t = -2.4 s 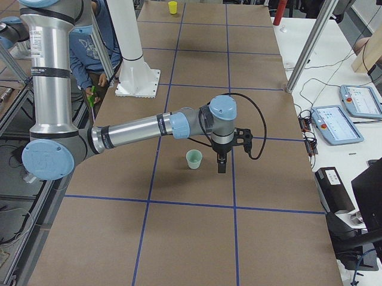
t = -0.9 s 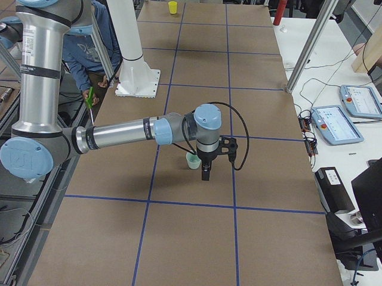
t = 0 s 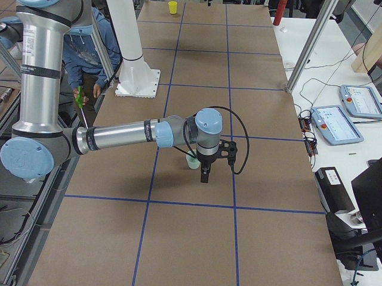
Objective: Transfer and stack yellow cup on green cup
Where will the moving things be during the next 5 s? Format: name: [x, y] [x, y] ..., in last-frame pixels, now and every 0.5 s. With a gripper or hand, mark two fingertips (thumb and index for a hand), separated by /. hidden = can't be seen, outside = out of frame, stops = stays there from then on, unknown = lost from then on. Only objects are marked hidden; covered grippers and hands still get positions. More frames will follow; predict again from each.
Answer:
robot's left gripper: [204, 4]/[207, 8] [202, 9]/[209, 13] [195, 12]/[203, 16] [185, 12]/[194, 16] [175, 9]/[185, 12] [171, 10]/[181, 11] [170, 9]/[180, 10] [167, 11]/[176, 13] stops
robot's right gripper: [207, 161]/[205, 180] [208, 158]/[207, 177] [207, 154]/[208, 172] [207, 153]/[208, 170] [207, 151]/[208, 169] stops

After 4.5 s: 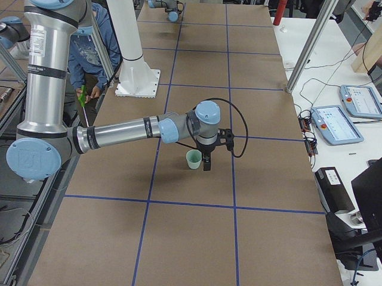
yellow cup: hidden hidden hidden hidden hidden [218, 13] [233, 25] [242, 36] [233, 42] [224, 48] [221, 51]
robot's left gripper: [167, 10]/[176, 12] [167, 10]/[176, 11] [169, 4]/[175, 6] outside/[177, 2] [191, 11]/[197, 15] [216, 12]/[221, 17] [239, 26]/[242, 31] [242, 42]/[241, 48] [236, 50]/[233, 55] [226, 54]/[219, 57] [221, 56]/[212, 58]
robot's right gripper: [204, 151]/[206, 169] [204, 151]/[206, 168] [204, 149]/[206, 166] [205, 149]/[207, 166] [208, 149]/[210, 167] [208, 146]/[210, 164] [211, 143]/[215, 160] [214, 139]/[218, 156] [219, 131]/[223, 148] [223, 121]/[228, 137] [225, 110]/[227, 126]

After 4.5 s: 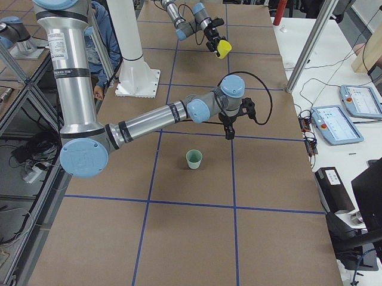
yellow cup: [223, 49] [220, 51] [217, 54] hidden hidden hidden hidden hidden hidden hidden hidden
hand on the right: [94, 96]/[97, 100] outside outside [80, 59]/[75, 62] [80, 58]/[75, 62] [81, 57]/[76, 62] [82, 59]/[78, 62] [77, 51]/[72, 53] [74, 46]/[69, 48] stops
robot's left gripper: [226, 54]/[218, 57] [221, 57]/[212, 58] [220, 60]/[212, 63] [219, 61]/[210, 64] [217, 61]/[208, 63] [210, 65]/[201, 66] [204, 68]/[195, 69] [203, 69]/[193, 70] [200, 71]/[190, 71] [198, 72]/[188, 72] [197, 72]/[187, 72]
robot's right gripper: [223, 120]/[227, 137] [225, 108]/[227, 124] [225, 93]/[226, 108] [220, 76]/[220, 91] [215, 67]/[215, 82] [210, 61]/[211, 76] [205, 60]/[208, 73] [199, 63]/[201, 75] [195, 65]/[197, 75] [194, 67]/[195, 73] [194, 68]/[194, 71]

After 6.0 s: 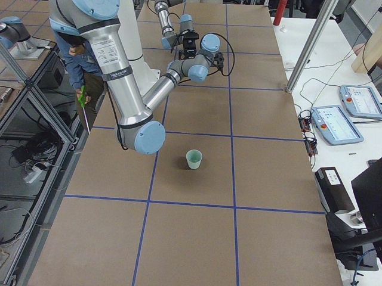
yellow cup: hidden [209, 86] [206, 114] [203, 141] [201, 147] [199, 150] [197, 153] [196, 155] [195, 156] [194, 157] hidden
hand on the right: [74, 48]/[70, 52] outside outside [93, 94]/[95, 100] stops
robot's left gripper: [198, 68]/[184, 68] [200, 67]/[187, 68] [209, 63]/[196, 66] [211, 63]/[198, 65] [211, 63]/[198, 65] [211, 63]/[198, 66] [210, 63]/[198, 66] [210, 63]/[198, 66] [223, 56]/[213, 61] [241, 39]/[235, 47] [237, 21]/[233, 28]
robot's right gripper: [197, 74]/[197, 75] [207, 95]/[207, 96] [204, 133]/[204, 133] [200, 147]/[199, 147] [195, 152]/[194, 153] [194, 155]/[194, 156] [194, 155]/[193, 156] [195, 150]/[189, 160] [200, 142]/[193, 158] [207, 143]/[200, 159] [215, 149]/[209, 166]

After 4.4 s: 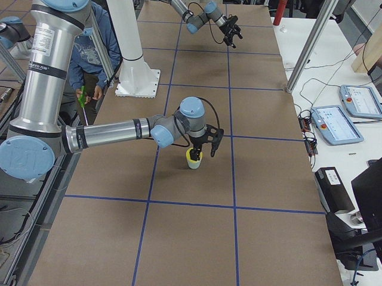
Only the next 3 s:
robot's left gripper: [239, 41]/[233, 50] [238, 26]/[234, 33] [231, 6]/[230, 12] [223, 2]/[220, 8] [219, 2]/[217, 7] [219, 0]/[217, 5] outside/[218, 4]
robot's right gripper: [205, 143]/[198, 159] [212, 148]/[207, 164] [222, 154]/[218, 172] [229, 159]/[228, 178] [232, 158]/[233, 176] [233, 151]/[234, 169] [233, 149]/[234, 167]

